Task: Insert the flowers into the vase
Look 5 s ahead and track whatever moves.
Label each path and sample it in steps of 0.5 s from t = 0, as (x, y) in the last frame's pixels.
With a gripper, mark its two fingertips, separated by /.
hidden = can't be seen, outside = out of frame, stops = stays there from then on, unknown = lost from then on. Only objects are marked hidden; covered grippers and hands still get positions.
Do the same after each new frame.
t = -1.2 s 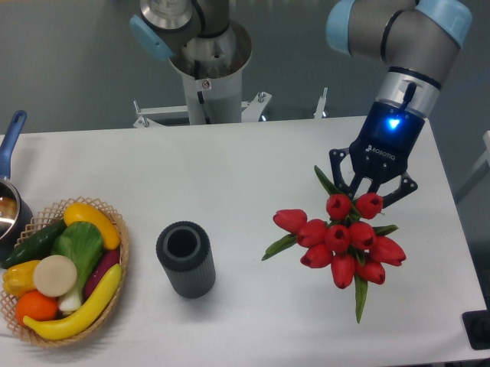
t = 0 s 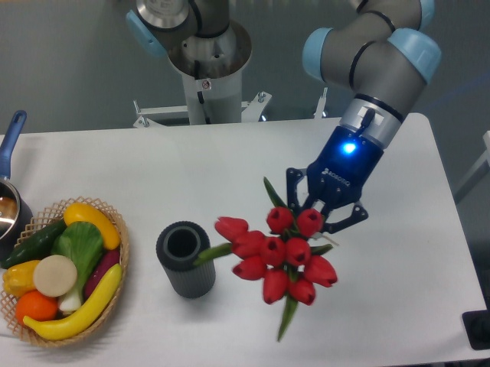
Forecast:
red tulip bouquet: (278, 255) (237, 209) (202, 175) (183, 177) (168, 189) (165, 206) (169, 223) (167, 231) (166, 234) (164, 235) (160, 238)
gripper: (302, 250)/(290, 243) (253, 227)/(243, 218) (214, 196)/(205, 186) (176, 200)/(168, 189) (170, 213)/(163, 202) (171, 223)/(163, 211) (176, 237)/(168, 225) (173, 246)/(166, 235) (173, 247)/(165, 235) (175, 248)/(166, 232) (183, 255)/(164, 224)

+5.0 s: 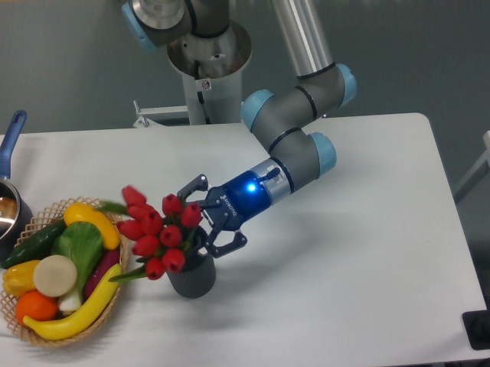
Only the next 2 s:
gripper: (183, 255)/(164, 224) (197, 259)/(170, 217) (226, 245)/(194, 208) (320, 214)/(277, 189) (404, 162)/(355, 150)

